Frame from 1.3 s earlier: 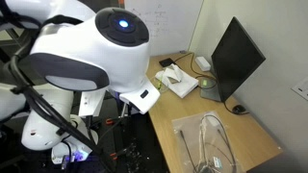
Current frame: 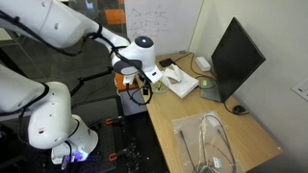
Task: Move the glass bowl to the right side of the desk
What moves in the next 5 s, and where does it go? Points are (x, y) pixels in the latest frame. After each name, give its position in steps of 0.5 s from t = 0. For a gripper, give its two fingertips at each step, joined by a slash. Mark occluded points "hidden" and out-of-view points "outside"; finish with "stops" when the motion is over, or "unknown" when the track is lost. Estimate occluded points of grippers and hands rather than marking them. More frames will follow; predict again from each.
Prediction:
gripper: (147, 94)/(147, 81) (153, 96)/(154, 85) (156, 96)/(157, 87) (155, 93)/(156, 91) (156, 92)/(156, 91) (160, 94)/(160, 93) (161, 103)/(161, 101) (159, 113)/(159, 111) (156, 114)/(156, 113) (156, 115)/(156, 114) (163, 118)/(163, 116)

